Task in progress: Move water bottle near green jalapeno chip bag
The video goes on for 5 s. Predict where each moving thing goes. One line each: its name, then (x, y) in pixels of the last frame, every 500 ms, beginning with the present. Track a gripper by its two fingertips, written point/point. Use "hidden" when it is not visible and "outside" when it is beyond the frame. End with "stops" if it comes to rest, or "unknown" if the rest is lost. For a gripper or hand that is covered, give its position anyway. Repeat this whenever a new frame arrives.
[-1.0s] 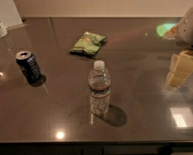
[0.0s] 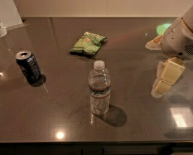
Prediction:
clear plastic water bottle: (100, 89) (100, 89) (100, 89) (100, 89) (100, 89) (100, 88) (103, 84) (107, 63) (107, 41) (104, 34) (104, 30)
robot gripper: (146, 46)/(155, 95) (131, 54)/(140, 101) (118, 58)/(126, 106) (107, 60)/(115, 109) (98, 60)/(105, 111) (94, 64)/(97, 100) (96, 67)/(95, 84) (100, 46)/(99, 62) (101, 25)/(99, 39) (97, 19)/(95, 30) (97, 15)/(95, 26)

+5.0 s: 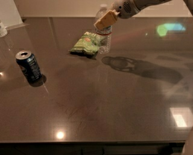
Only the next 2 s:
clear plastic water bottle: (104, 30) (105, 31) (106, 33) (105, 35) (104, 36)
robot gripper: (97, 15)/(95, 26) (99, 17)/(97, 27) (100, 19)/(99, 29) (99, 22)/(98, 31) (99, 23)/(97, 31)

